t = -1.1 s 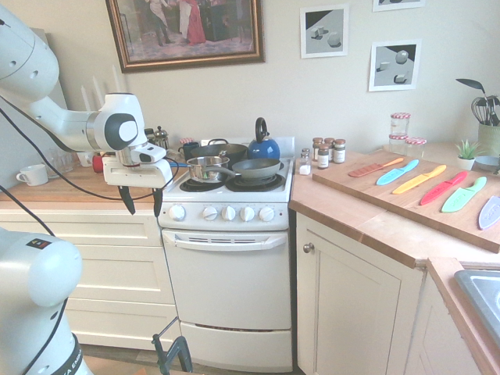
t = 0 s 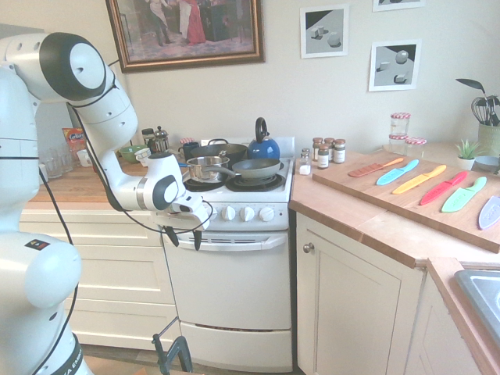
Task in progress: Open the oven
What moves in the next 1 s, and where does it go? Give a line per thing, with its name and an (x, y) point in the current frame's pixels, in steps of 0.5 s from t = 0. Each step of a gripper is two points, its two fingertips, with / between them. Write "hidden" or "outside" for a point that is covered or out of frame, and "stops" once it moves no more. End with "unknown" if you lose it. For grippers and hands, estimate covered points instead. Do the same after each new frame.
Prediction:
robot gripper: (177, 246)/(197, 250) (188, 241)/(208, 243) (190, 266)/(212, 268)

